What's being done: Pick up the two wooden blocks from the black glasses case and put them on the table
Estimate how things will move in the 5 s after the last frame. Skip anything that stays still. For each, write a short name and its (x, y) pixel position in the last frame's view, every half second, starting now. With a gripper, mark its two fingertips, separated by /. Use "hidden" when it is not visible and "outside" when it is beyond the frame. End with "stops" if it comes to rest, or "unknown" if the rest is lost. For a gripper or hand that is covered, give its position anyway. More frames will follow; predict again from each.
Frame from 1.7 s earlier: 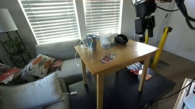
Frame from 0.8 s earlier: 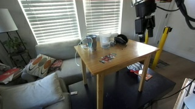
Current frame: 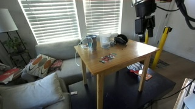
gripper: (150, 37)/(143, 42) (146, 29)/(137, 33) (138, 22)/(129, 24) (132, 25)/(124, 27) (131, 25)/(123, 27) (129, 27)/(121, 29) (126, 32)/(120, 33) (123, 35)/(120, 36) (122, 37)/(119, 38) (122, 38)/(118, 39) (123, 38)/(118, 40)

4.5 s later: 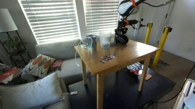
wooden block: hidden hidden hidden hidden (120, 36) (121, 36) (128, 37) (134, 39) (134, 41) (125, 47) (114, 50)
wooden block: hidden hidden hidden hidden (122, 36) (123, 35) (132, 37) (138, 38) (138, 40) (129, 46) (117, 48)
gripper: (122, 38)/(118, 39) (123, 39)/(118, 40) (122, 39)/(120, 40) (122, 39)/(119, 39) (121, 34)/(118, 35) (123, 34)/(120, 34) (131, 35)/(128, 36) (140, 37)/(139, 38) (139, 38)/(138, 39) (129, 46)/(130, 47) (115, 47)/(116, 49)

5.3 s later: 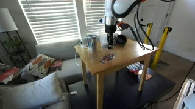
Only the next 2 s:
wooden block: (106, 49) (103, 51) (100, 53) stops
wooden block: (109, 48) (106, 50) (103, 51) stops
gripper: (109, 47)/(110, 49) (105, 48)/(105, 50) (103, 48)/(103, 51) (104, 45)/(104, 50) (114, 38)/(112, 42)

